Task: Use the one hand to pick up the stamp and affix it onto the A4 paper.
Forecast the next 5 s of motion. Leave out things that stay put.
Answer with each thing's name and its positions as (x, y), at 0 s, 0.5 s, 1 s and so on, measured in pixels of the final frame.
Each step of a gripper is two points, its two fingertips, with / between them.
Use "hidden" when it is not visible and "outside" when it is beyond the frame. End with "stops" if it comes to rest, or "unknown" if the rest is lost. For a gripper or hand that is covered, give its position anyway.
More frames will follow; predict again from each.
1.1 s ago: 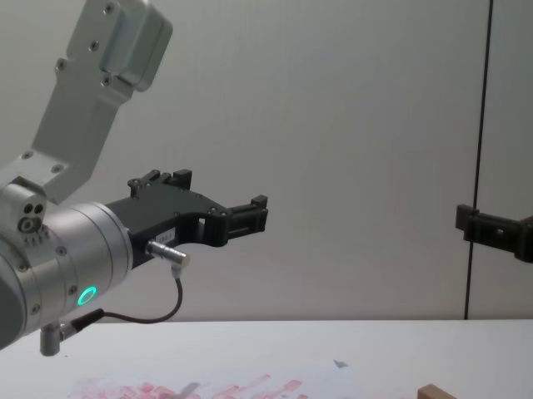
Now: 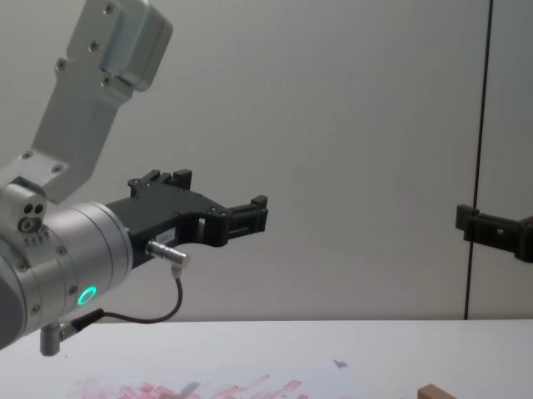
wooden stamp: (442, 397) (442, 397) (442, 397) (442, 397) (442, 397) (442, 397) (445, 397) (440, 389) (390, 341) (347, 342) (326, 390)
right gripper: (461, 216)/(531, 201) (471, 233)/(531, 217) (480, 294)/(531, 273) (465, 359)/(524, 332) (440, 397)/(508, 373) (426, 397)/(489, 385) (431, 397)/(473, 396) (437, 388)/(460, 382) (390, 339)/(411, 330) (348, 340)/(368, 335) (326, 389)/(346, 388)

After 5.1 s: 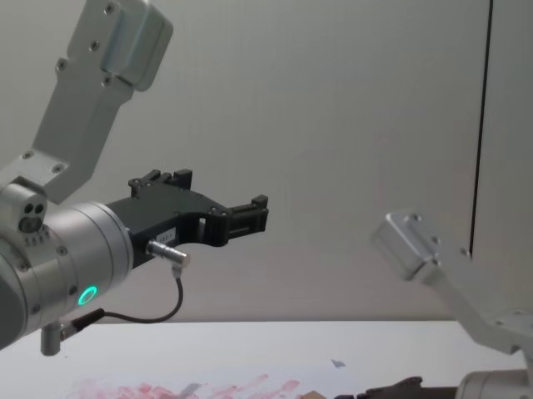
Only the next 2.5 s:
wooden stamp: (322, 397) (318, 397) (329, 327) (414, 293) (440, 353) (456, 388)
right gripper: (321, 397)/(341, 397) (316, 397)/(336, 397) (326, 333)/(349, 323) (408, 297)/(431, 290) (436, 360)/(459, 350) (453, 397)/(476, 387)

